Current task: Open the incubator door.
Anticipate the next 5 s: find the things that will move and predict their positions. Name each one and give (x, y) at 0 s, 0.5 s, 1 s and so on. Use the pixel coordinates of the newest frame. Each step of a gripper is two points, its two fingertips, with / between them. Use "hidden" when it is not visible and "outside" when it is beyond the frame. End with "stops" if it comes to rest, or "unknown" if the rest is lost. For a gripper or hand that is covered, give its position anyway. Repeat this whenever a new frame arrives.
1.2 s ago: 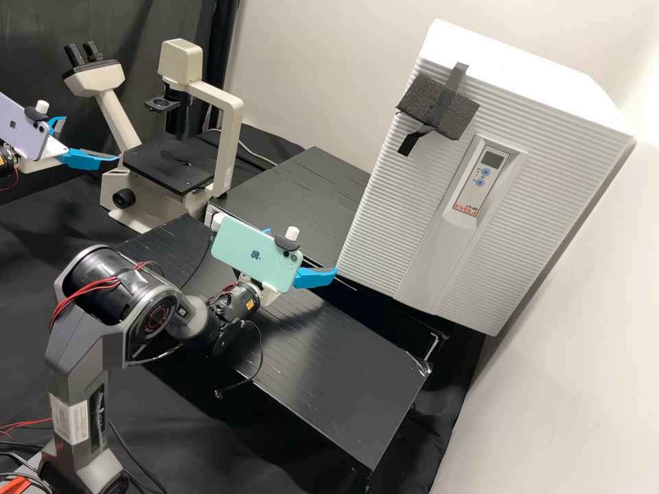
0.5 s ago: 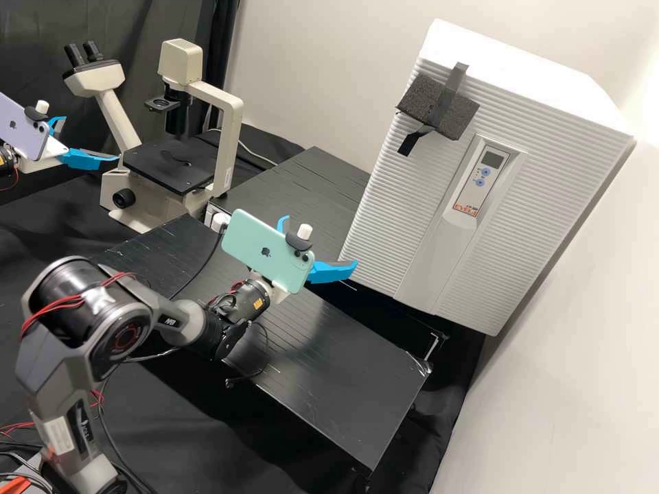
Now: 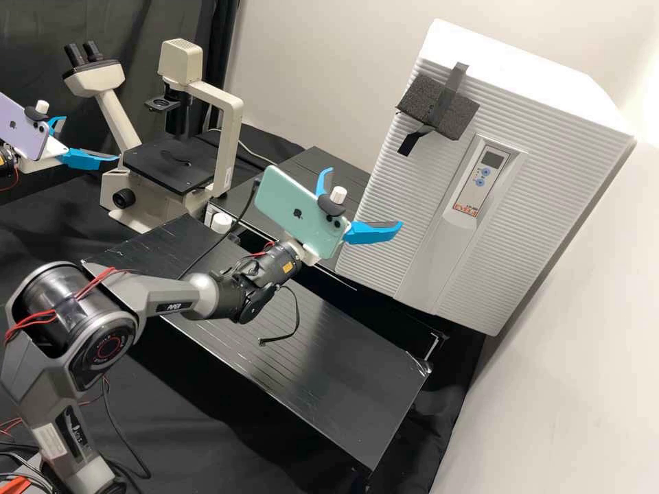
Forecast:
robot's right gripper: (398, 229)/(325, 172) (422, 213)/(353, 150) (416, 201)/(348, 145) (419, 217)/(354, 160) (413, 204)/(374, 169) (413, 204)/(374, 169) (411, 205)/(372, 171) (410, 206)/(370, 173) (410, 206)/(370, 173) (414, 217)/(372, 182) (416, 242)/(371, 203)

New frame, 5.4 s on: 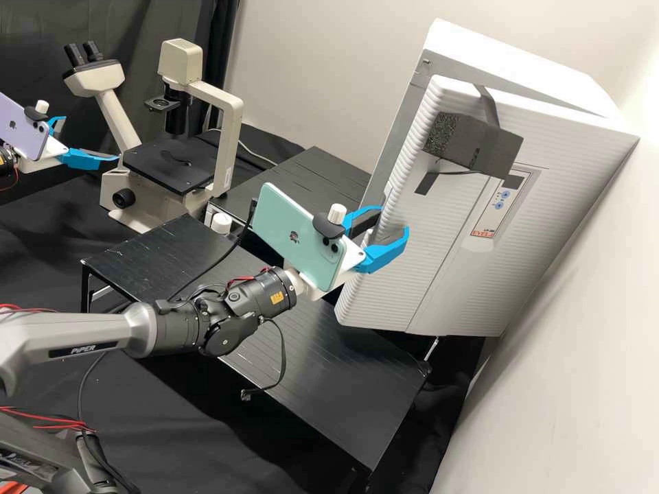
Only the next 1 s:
white ribbed incubator door: (479, 214) (493, 232) (507, 250)
robot's right gripper: (428, 278)/(356, 206) (434, 317)/(374, 227) (428, 361)/(400, 241)

